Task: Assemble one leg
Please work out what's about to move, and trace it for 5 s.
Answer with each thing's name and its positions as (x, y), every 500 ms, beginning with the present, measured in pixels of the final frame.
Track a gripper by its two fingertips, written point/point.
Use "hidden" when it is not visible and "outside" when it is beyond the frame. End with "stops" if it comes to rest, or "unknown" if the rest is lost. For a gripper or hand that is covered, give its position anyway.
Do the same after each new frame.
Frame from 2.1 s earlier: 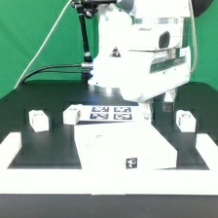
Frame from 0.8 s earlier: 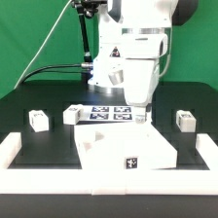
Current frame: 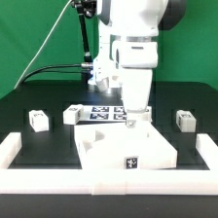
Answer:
white square tabletop: (123, 146) (123, 146) (123, 146) (130, 147) (137, 148) (149, 150) (162, 153) stops
gripper: (128, 127)/(124, 116) (125, 135)/(118, 122) (126, 137)/(120, 127) (123, 133)/(123, 131) (126, 133)/(125, 131) (153, 136)/(152, 134) (163, 140)/(162, 139) (163, 142)/(161, 137) (164, 147)/(159, 133) (166, 126)/(163, 116) (164, 114)/(162, 105)

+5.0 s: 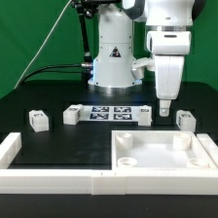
white table leg with tags: (186, 121) (186, 121) (186, 121) (186, 121) (186, 121) (186, 121) (186, 121) (186, 121) (186, 121) (184, 121) (184, 111)
gripper: (164, 114)/(162, 105) (161, 114)/(166, 106) (162, 113)/(184, 107) (170, 111)/(199, 109) (166, 110)/(195, 108) (169, 108)/(197, 107) (170, 113)/(198, 112) (171, 117)/(198, 116) (172, 119)/(196, 118) (178, 119)/(190, 118) (177, 111)/(189, 110)

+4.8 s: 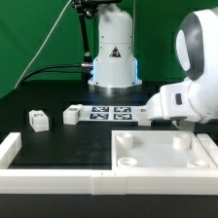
white table leg with tags: (184, 121) (183, 97) (187, 101) (191, 101) (193, 99) (192, 99) (198, 107) (209, 120) (203, 124) (201, 128) (202, 134)
gripper: (178, 119)/(190, 118) (177, 94)/(190, 94) (181, 99)/(194, 99) (183, 99)/(196, 98) (187, 93)/(201, 92) (184, 94)/(198, 93) (191, 102)/(206, 100) (198, 116)/(215, 113) (193, 116)/(209, 114) (187, 121)/(204, 119) (190, 125)/(207, 123)

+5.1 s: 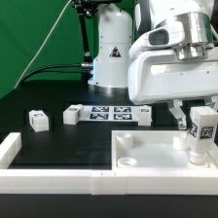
white table leg with tags: (202, 135) (201, 138) (201, 141) (201, 142) stops
gripper: (190, 127)/(206, 125) (189, 129)/(206, 127) (190, 135)/(206, 133) (188, 137)/(205, 135) (178, 138)/(214, 134) (177, 126)/(214, 122) (183, 128)/outside (187, 131)/outside (186, 135)/outside (176, 138)/(213, 128) (184, 138)/(206, 132)

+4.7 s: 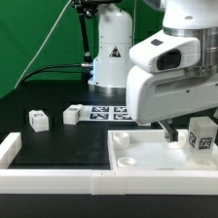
white square tabletop: (160, 152) (160, 152) (159, 151) (164, 151) stops
white table leg with tags: (201, 143) (199, 143) (196, 143) (202, 142) (203, 142) (202, 142) (202, 142) (202, 142) (203, 142) stops
gripper: (175, 140)/(212, 130) (187, 138)/(203, 133) (185, 137)/(204, 134) (194, 133)/(212, 138) (199, 132)/(212, 139) (189, 131)/outside (186, 137)/outside (189, 139)/outside (195, 138)/(213, 135) (195, 135)/(214, 138) (198, 134)/(212, 141)

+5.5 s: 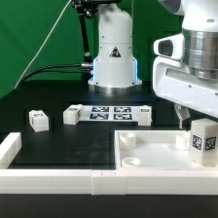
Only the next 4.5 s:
gripper: (190, 131)/outside (185, 138)/outside (186, 142)/outside (197, 140)/(214, 138) (195, 139)/(214, 140) (194, 138)/(210, 144) (195, 137)/(206, 145) (190, 133)/outside (189, 138)/outside (188, 143)/outside

